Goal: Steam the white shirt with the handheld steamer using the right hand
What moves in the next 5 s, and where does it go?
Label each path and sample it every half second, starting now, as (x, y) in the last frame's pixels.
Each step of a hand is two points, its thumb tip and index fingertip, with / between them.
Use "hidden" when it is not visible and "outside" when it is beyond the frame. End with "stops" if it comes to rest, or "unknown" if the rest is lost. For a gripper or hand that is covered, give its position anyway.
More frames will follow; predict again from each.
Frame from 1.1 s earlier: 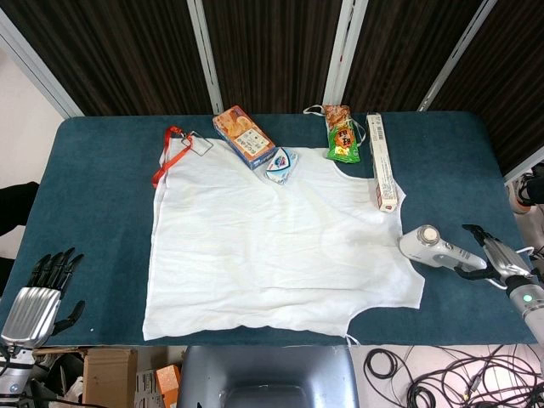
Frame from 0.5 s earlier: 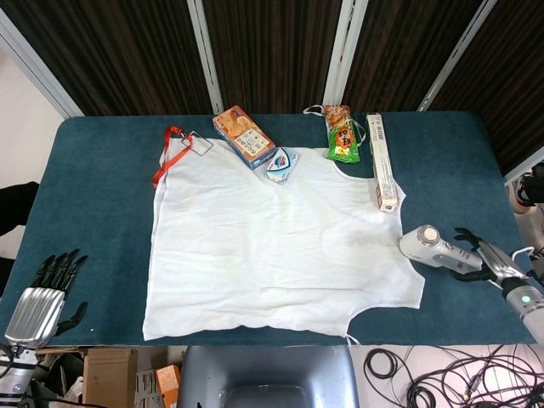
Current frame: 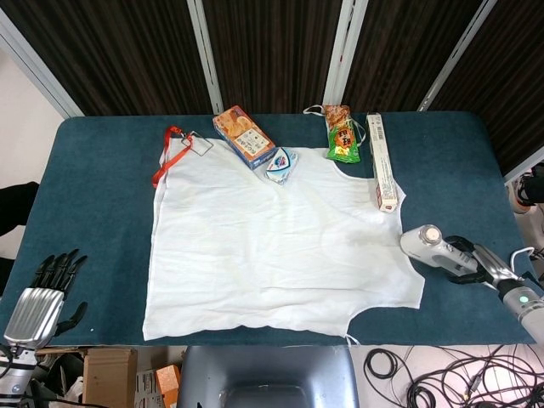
white handheld steamer: (439, 251) (439, 251) (439, 254) (437, 257) (434, 247) (392, 231) (360, 220) (352, 220) (346, 235) (338, 247) (331, 242)
right robot hand: (448, 277)/(445, 242) (449, 278)/(445, 246) (449, 278)/(446, 250) (445, 271)/(447, 257) (442, 258)/(446, 245) (400, 239)/(404, 225) (366, 227)/(370, 212) (356, 226)/(360, 212) (352, 240)/(354, 226) (346, 253)/(347, 237) (340, 248)/(341, 232)

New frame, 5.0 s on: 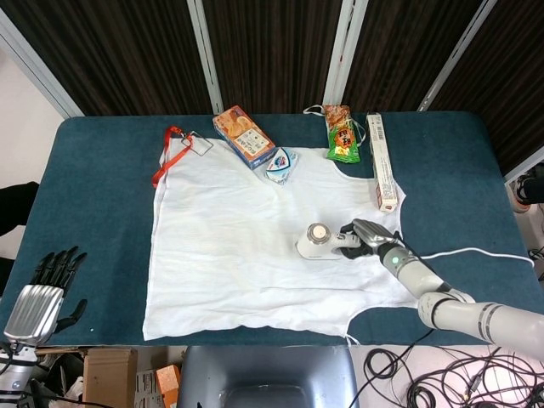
white handheld steamer: (331, 242) (319, 237) (315, 257) (312, 274) (329, 256) (368, 241) (402, 239) (415, 243) (420, 244) (428, 242) (428, 242)
right robot hand: (340, 248)/(341, 232) (326, 242)/(327, 227) (323, 262)/(322, 246) (322, 277)/(319, 261) (339, 262)/(338, 244) (377, 248)/(377, 232) (411, 247)/(413, 232) (426, 254)/(428, 234) (432, 258)/(433, 226) (443, 258)/(446, 212) (454, 265)/(458, 212)

